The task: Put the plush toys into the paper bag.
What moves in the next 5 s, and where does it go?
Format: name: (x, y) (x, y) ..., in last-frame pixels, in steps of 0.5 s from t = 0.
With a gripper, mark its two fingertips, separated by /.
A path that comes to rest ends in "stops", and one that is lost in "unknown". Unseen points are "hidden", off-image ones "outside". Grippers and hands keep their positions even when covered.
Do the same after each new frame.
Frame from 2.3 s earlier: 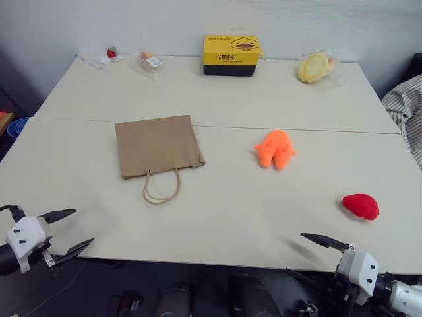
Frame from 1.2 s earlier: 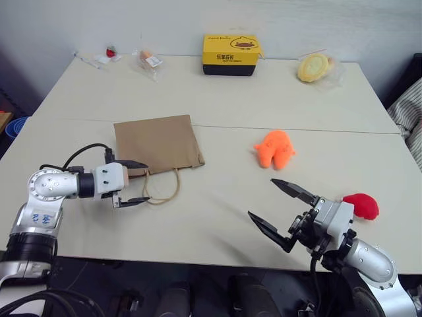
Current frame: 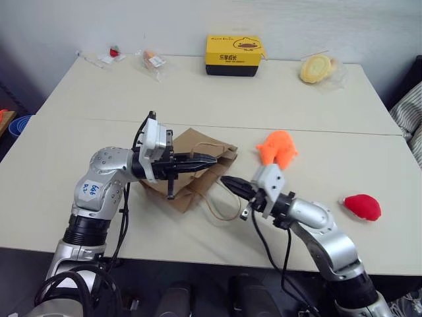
brown paper bag: (188, 170) (193, 176) stops
orange plush toy: (276, 149) (276, 149) (276, 149) (276, 149) (276, 149) (276, 149) (276, 148) (265, 152) (235, 169) (206, 183) (208, 184)
left gripper: (217, 158)/(217, 162) (227, 158)/(227, 161) (218, 140)/(218, 143) (218, 139)/(218, 142) (223, 149)/(223, 152) (226, 154)/(226, 157) (227, 154)/(227, 157) (229, 153)/(229, 156) (232, 152)/(232, 155) (234, 151)/(234, 154) (230, 146)/(230, 149)
right gripper: (222, 177)/(221, 180) (200, 185)/(199, 188) (201, 185)/(200, 188) (215, 177)/(209, 187) (281, 186)/(263, 201) (315, 168)/(292, 180) (293, 144)/(281, 151) (268, 143)/(265, 149) (233, 158)/(231, 165) (200, 171)/(199, 180) (214, 171)/(206, 185)

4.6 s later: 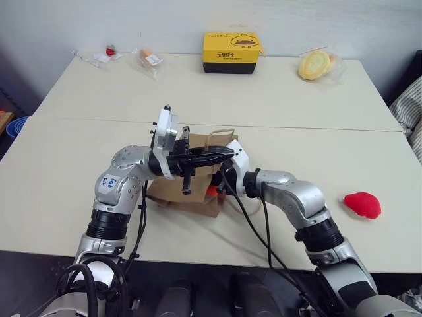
brown paper bag: (194, 175) (195, 178) (200, 179) (197, 180) (193, 181) (194, 180) (192, 176) (187, 175) (181, 176) (181, 179) (187, 177)
orange plush toy: (202, 183) (210, 184) (209, 189) (205, 189) (201, 190) (199, 189) (196, 183) (192, 181) (187, 186) (185, 192) (191, 188)
red plush toy: (361, 206) (361, 206) (361, 206) (361, 206) (363, 206) (353, 199) (270, 176) (224, 166) (204, 167) (206, 172) (208, 170)
left gripper: (235, 151)/(235, 154) (229, 145)/(229, 148) (225, 149)/(225, 153) (218, 152)/(218, 155) (213, 153)/(213, 157) (211, 149)/(211, 152) (200, 138)/(200, 142) (201, 140)/(201, 143) (204, 145)/(204, 148) (206, 153)/(206, 156) (209, 151)/(209, 153)
right gripper: (196, 173)/(195, 181) (218, 170)/(208, 186) (290, 161)/(274, 184) (404, 225)/(364, 241) (387, 208)/(355, 225) (345, 190)/(333, 203) (264, 169)/(255, 180) (218, 162)/(212, 169) (197, 163)/(193, 171) (213, 173)/(205, 184) (265, 182)/(252, 197)

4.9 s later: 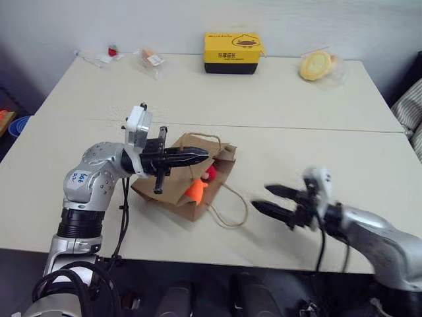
brown paper bag: (185, 178) (195, 171) (204, 164) (224, 151) (224, 153) (224, 155) (222, 155) (219, 152) (218, 149) (226, 183) (227, 197)
orange plush toy: (189, 190) (197, 181) (205, 172) (223, 159) (222, 162) (222, 164) (220, 163) (215, 161) (211, 158) (211, 188) (211, 200)
red plush toy: (206, 172) (213, 163) (219, 153) (238, 139) (233, 142) (231, 144) (231, 144) (228, 143) (226, 141) hidden hidden
left gripper: (209, 153)/(209, 156) (208, 140)/(208, 143) (206, 128)/(207, 131) (206, 106)/(207, 110) (208, 115)/(210, 121) (184, 126)/(193, 145) (176, 143)/(192, 170) (185, 152)/(205, 175) (196, 154)/(212, 168) (195, 168)/(202, 177) (178, 176)/(182, 191)
right gripper: (264, 187)/(251, 202) (266, 164)/(257, 174) (268, 140)/(264, 146) (280, 93)/(279, 96) (279, 107)/(278, 110) (284, 151)/(281, 161) (250, 180)/(248, 187) (216, 185)/(216, 187) (207, 190)/(207, 193) (266, 207)/(266, 209) (302, 204)/(297, 218)

